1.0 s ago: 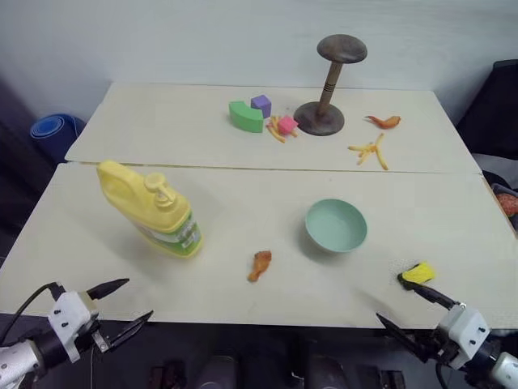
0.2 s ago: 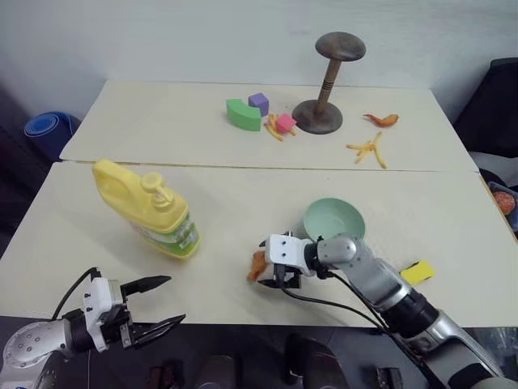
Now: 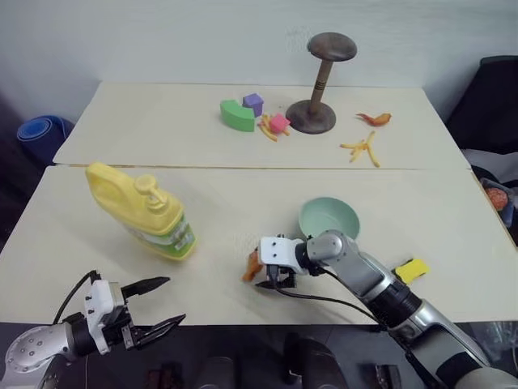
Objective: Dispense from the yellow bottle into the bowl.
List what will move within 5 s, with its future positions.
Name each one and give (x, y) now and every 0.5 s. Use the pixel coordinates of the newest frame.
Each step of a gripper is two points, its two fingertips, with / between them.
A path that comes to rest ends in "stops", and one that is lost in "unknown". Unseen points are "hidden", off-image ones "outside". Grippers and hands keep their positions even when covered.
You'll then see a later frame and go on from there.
toy chicken drumstick: (253, 265) (237, 279) (232, 282) (232, 284) (304, 269) (397, 246) (435, 238) stops
green bowl: (330, 223) (330, 223) (330, 223) (330, 223) (330, 223) (330, 223) (329, 221) (328, 215) (305, 214) (263, 213) (221, 212)
left gripper: (170, 279)/(186, 314) (175, 279)/(192, 313) (176, 276)/(193, 311) (166, 282)/(184, 316) (200, 277)/(211, 320) (219, 259)/(231, 301) (212, 250)/(228, 287) (195, 249)/(216, 281) (172, 232)/(196, 255) (166, 202)/(181, 216) (159, 171)/(166, 178)
right gripper: (255, 250)/(254, 284) (257, 270)/(256, 278) (262, 259)/(261, 282) (237, 271)/(237, 293) (303, 258)/(302, 281) (389, 232)/(371, 257) (388, 217)/(368, 241) (333, 223)/(321, 234) (294, 229)/(286, 237) (260, 233)/(255, 244) (226, 238)/(224, 250)

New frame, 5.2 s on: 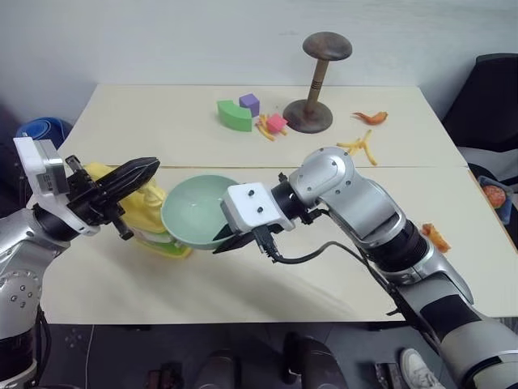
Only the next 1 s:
green bowl: (204, 211) (202, 210) (241, 209)
left gripper: (157, 159)/(160, 162) (160, 165)/(163, 169) (152, 168)/(155, 172)
right gripper: (212, 240)/(212, 253) (211, 238)/(211, 252) (245, 234)/(243, 246)

